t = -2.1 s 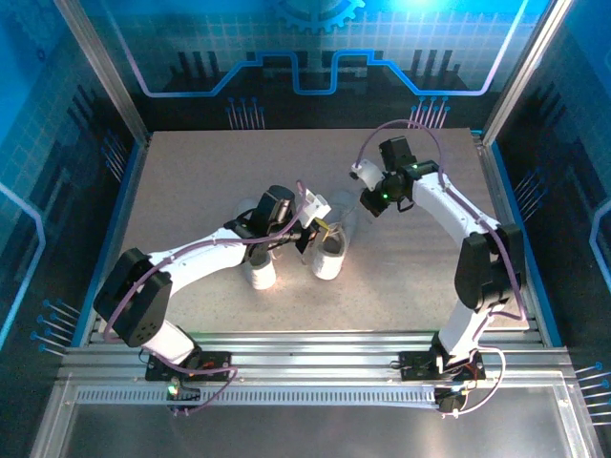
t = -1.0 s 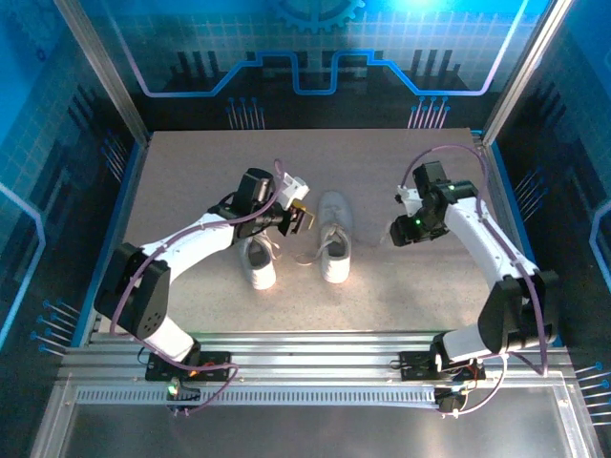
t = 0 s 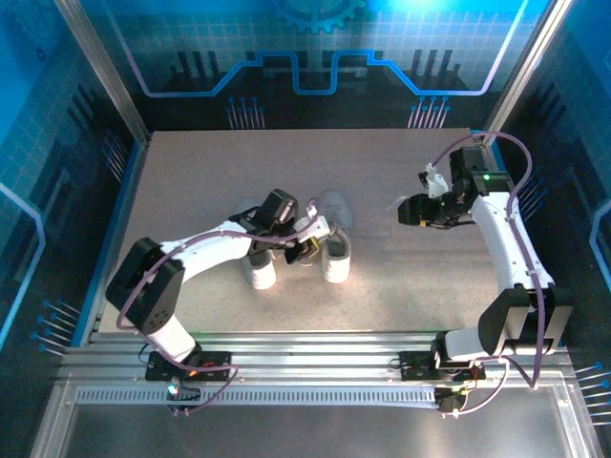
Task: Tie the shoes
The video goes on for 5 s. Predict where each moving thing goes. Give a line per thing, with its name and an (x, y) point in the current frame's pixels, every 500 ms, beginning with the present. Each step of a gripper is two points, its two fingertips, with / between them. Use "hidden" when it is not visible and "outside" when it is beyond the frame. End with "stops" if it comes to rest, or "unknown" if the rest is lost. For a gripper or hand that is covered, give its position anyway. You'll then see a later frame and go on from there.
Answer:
white shoelace: (341, 234) (341, 235) (341, 236) (344, 235) (344, 234) (340, 234) (336, 234) (338, 230) (340, 225) (342, 221) (330, 214)
robot's left gripper: (317, 248)/(317, 248) (325, 208)/(325, 208) (355, 211)/(358, 220) (356, 211)/(357, 212) (359, 195)/(368, 208) (314, 202)/(326, 213) (303, 214)/(314, 224) (302, 245)/(310, 251) (314, 244)/(327, 255) (327, 200)/(336, 209) (299, 176)/(299, 176)
robot's right gripper: (400, 219)/(417, 222) (371, 220)/(388, 215) (369, 224)/(386, 216) (371, 229)/(388, 221) (386, 249)/(404, 242) (353, 266)/(366, 256) (348, 260)/(348, 260) (354, 239)/(354, 239) (355, 207)/(355, 207) (343, 193)/(343, 193) (334, 208)/(346, 194)

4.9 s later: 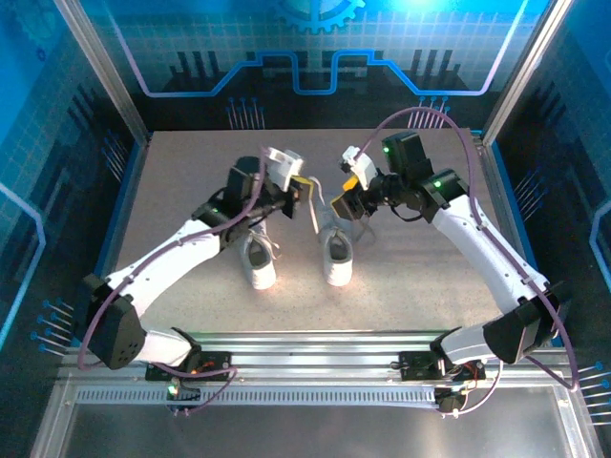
white shoelace: (333, 216) (318, 206) (316, 204) (315, 202) (322, 217) (328, 228) stops
robot's left gripper: (312, 185)/(312, 186) (283, 157)/(284, 157) (276, 153)/(276, 153) (274, 152)/(274, 152) (268, 180)/(280, 181) (284, 198)/(296, 207) (315, 207)/(321, 219) (329, 207)/(329, 207) (330, 206)/(330, 207) (330, 204)/(330, 204) (335, 210)/(335, 210)
robot's right gripper: (333, 204)/(345, 189) (323, 223)/(332, 209) (315, 222)/(323, 210) (313, 216)/(314, 214) (334, 200)/(334, 200) (332, 202)/(332, 202) (331, 205)/(331, 205) (332, 207)/(332, 207) (362, 201)/(374, 198) (367, 234)/(373, 232) (377, 203)/(377, 203)

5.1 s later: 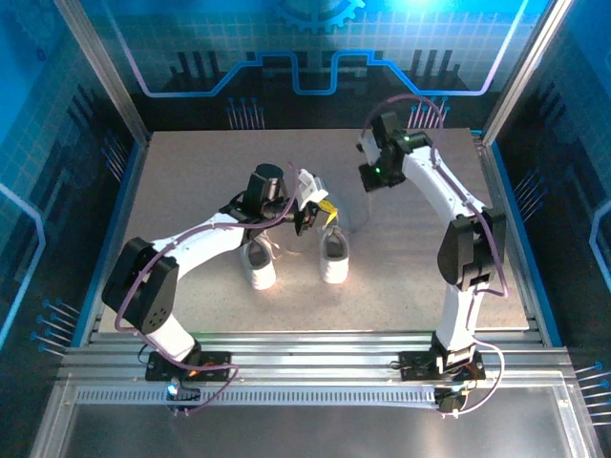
white shoelace: (332, 225) (321, 222) (320, 223) stops
robot's left gripper: (335, 212)/(335, 212) (335, 225)/(335, 225) (330, 214)/(330, 214) (331, 206)/(331, 206) (332, 204)/(333, 204) (334, 202)/(334, 202) (333, 202)/(333, 203) (333, 203)/(333, 203) (331, 202)/(333, 203) (301, 183)/(312, 188) (288, 216)/(297, 226)
robot's right gripper: (369, 185)/(369, 185) (293, 195)/(297, 193) (333, 189)/(347, 183) (330, 226)/(343, 214) (320, 218)/(332, 206) (333, 216)/(343, 209) (326, 218)/(340, 205) (320, 219)/(333, 206) (329, 208)/(329, 208) stops

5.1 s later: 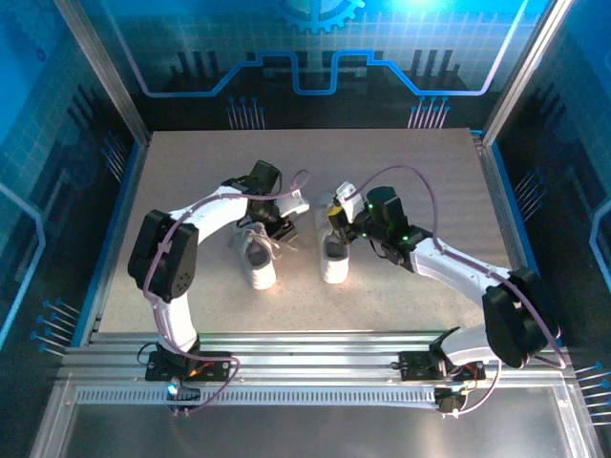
white shoelace: (317, 225) (319, 226) (319, 226) (319, 226) (317, 220) (324, 227) (334, 234) (344, 239) (346, 238) (337, 241) (334, 240)
robot's left gripper: (287, 221)/(293, 234) (292, 225)/(290, 238) (295, 230)/(291, 243) (292, 239)/(292, 239) (288, 207)/(288, 207) (318, 226)/(318, 226) (353, 250)/(352, 251) (371, 250)/(371, 250) (378, 247)/(378, 247) (383, 244)/(380, 260) (311, 183)/(320, 196)

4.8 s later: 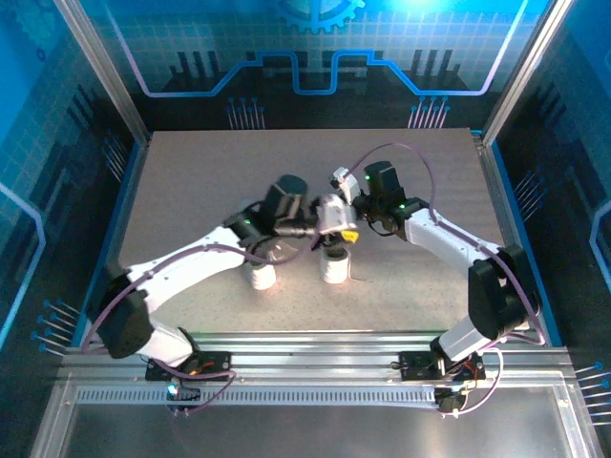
robot's left gripper: (354, 216)/(356, 233) (304, 184)/(312, 192) (323, 198)/(331, 206) (329, 200)/(329, 200) (330, 197)/(330, 197) (329, 198)/(329, 198) (326, 197)/(327, 197) (326, 197)/(326, 197) (318, 205)/(322, 208) (307, 204)/(313, 217) (335, 212)/(334, 226)
robot's right gripper: (325, 209)/(325, 209) (325, 212)/(325, 212) (325, 212)/(325, 212) (333, 214)/(341, 204) (348, 245)/(356, 239) (344, 249)/(346, 248) (348, 243)/(348, 243) (354, 243)/(354, 243) (355, 249)/(355, 249) (352, 244)/(352, 244) (352, 242)/(352, 242)

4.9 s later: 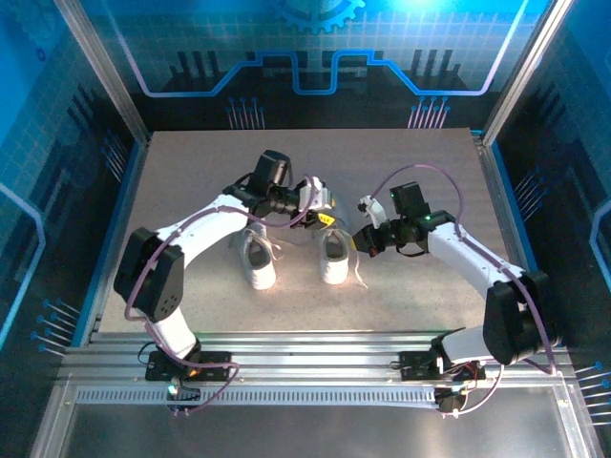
robot's left gripper: (333, 205)/(333, 220) (336, 227)/(334, 238) (335, 233)/(335, 234) (333, 239)/(333, 239) (334, 238)/(334, 238) (334, 236)/(334, 236) (337, 224)/(337, 224) (338, 222)/(338, 223) (334, 219)/(334, 219) stops
robot's right gripper: (352, 242)/(352, 242) (352, 241)/(352, 241) (350, 242)/(353, 240) (356, 216)/(364, 217) (340, 218)/(347, 220) (339, 221)/(340, 221) (338, 210)/(338, 210) (340, 213)/(340, 213) stops

